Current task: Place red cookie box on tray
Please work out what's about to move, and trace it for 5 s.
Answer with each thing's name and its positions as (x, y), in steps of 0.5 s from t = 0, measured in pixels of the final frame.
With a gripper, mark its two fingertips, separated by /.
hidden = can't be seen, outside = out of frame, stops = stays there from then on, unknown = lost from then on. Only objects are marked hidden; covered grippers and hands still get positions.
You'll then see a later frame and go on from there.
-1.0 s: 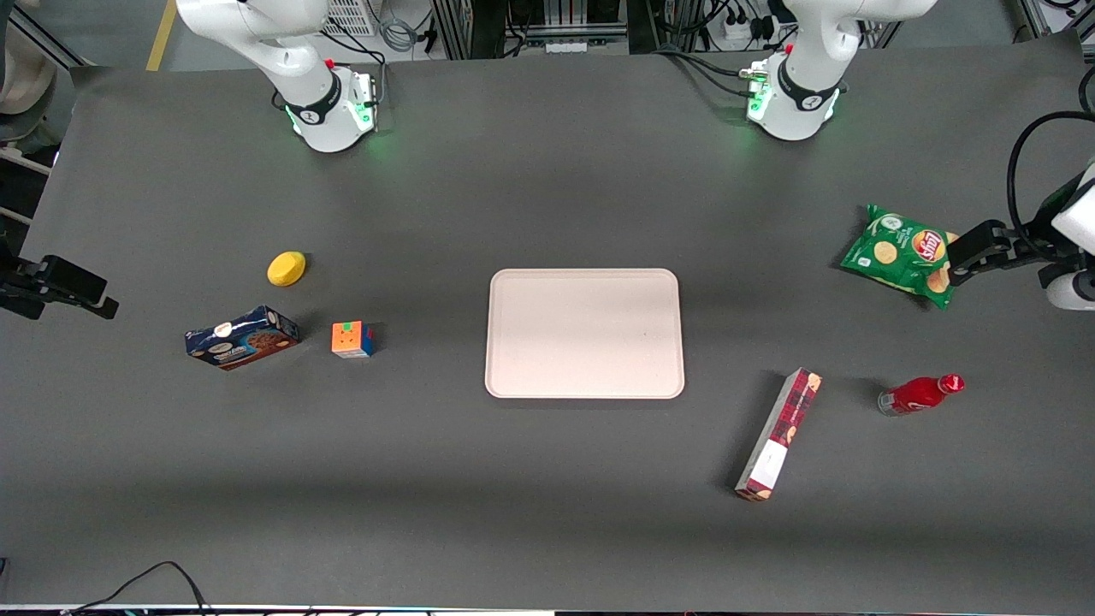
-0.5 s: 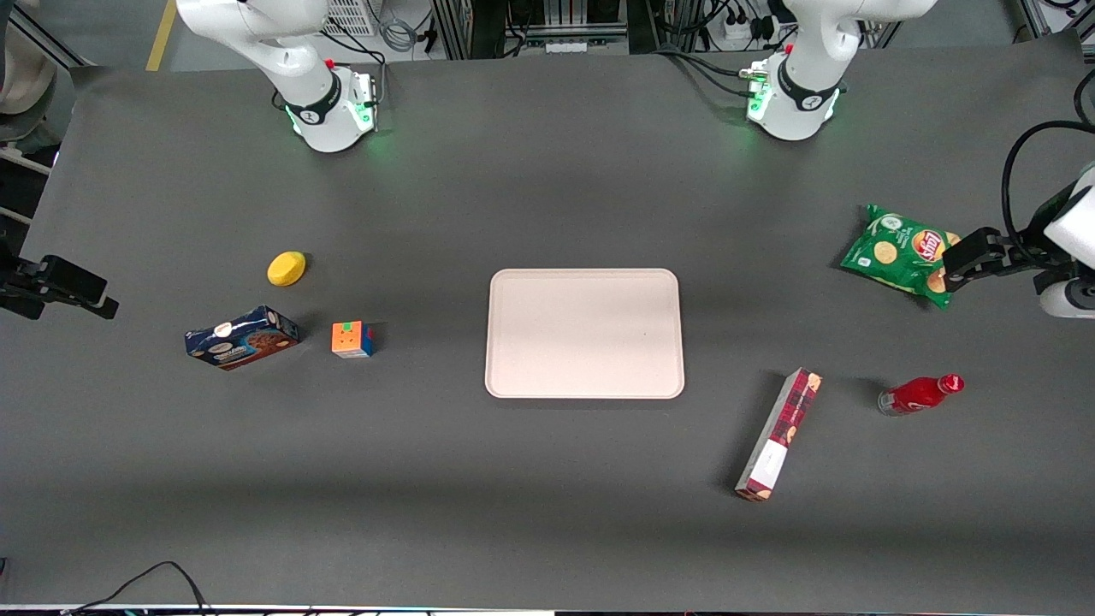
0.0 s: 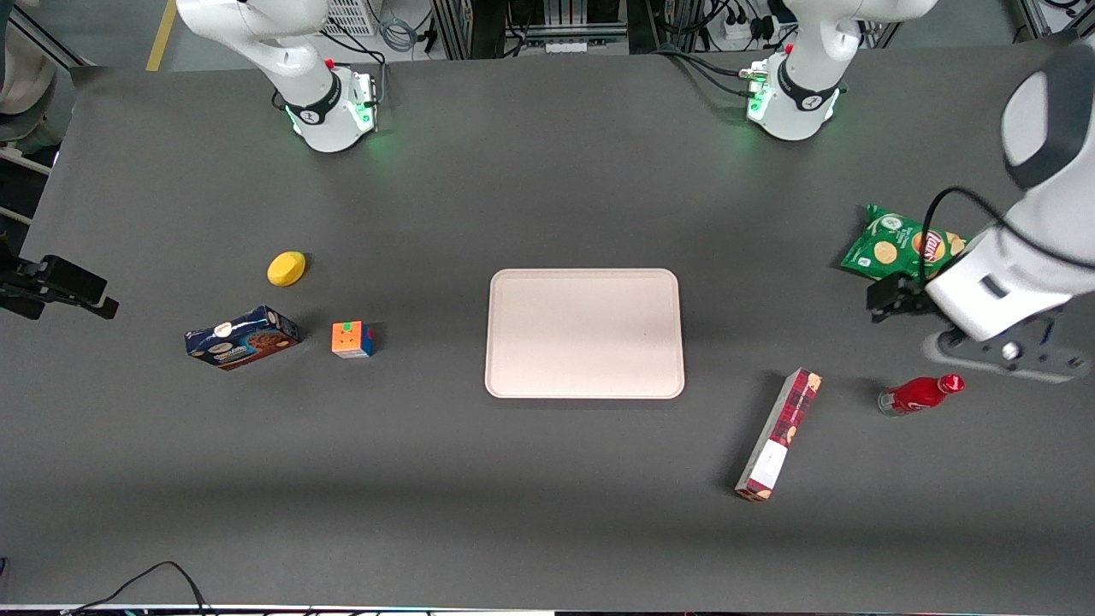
red cookie box: (778, 435) (778, 435) (778, 435) (778, 435) (783, 431) (792, 422) (801, 413) (779, 384) (724, 330) (693, 312) (672, 312)
gripper: (877, 316)/(952, 327) (831, 370)/(890, 399) (798, 403)/(849, 431) (765, 417)/(812, 444) (760, 424)/(795, 444) (773, 433)/(781, 438) (780, 427)/(788, 430) (804, 370)/(812, 372) (716, 327)/(723, 328) (680, 311)/(686, 312) (666, 312)/(672, 313)

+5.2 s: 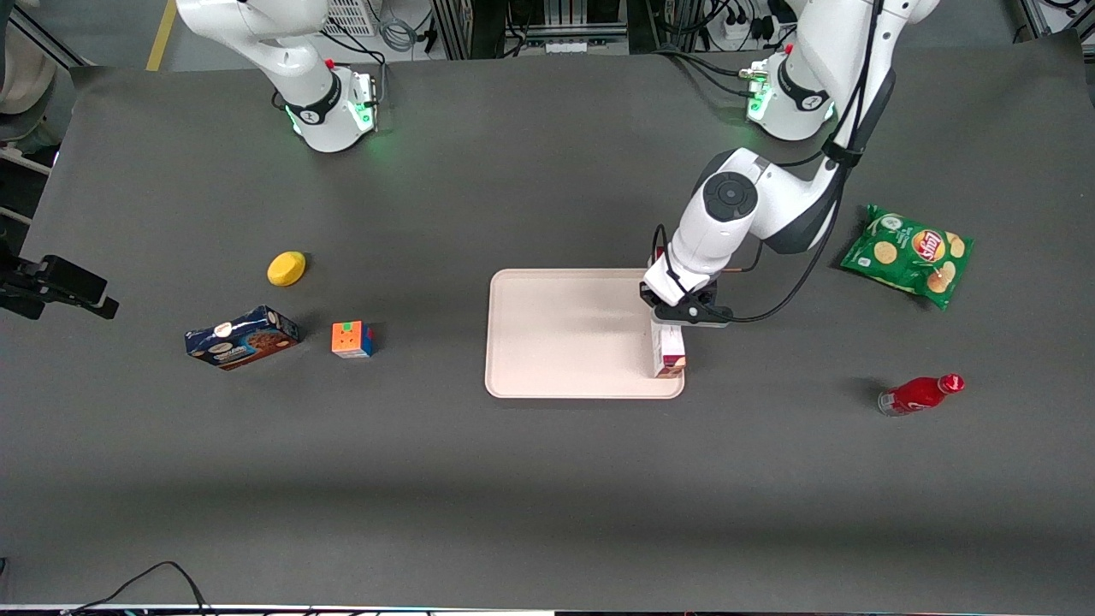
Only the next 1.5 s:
gripper: (661, 312)/(668, 312) (658, 315)/(664, 316) (651, 318)/(671, 319) (659, 329)/(710, 328)

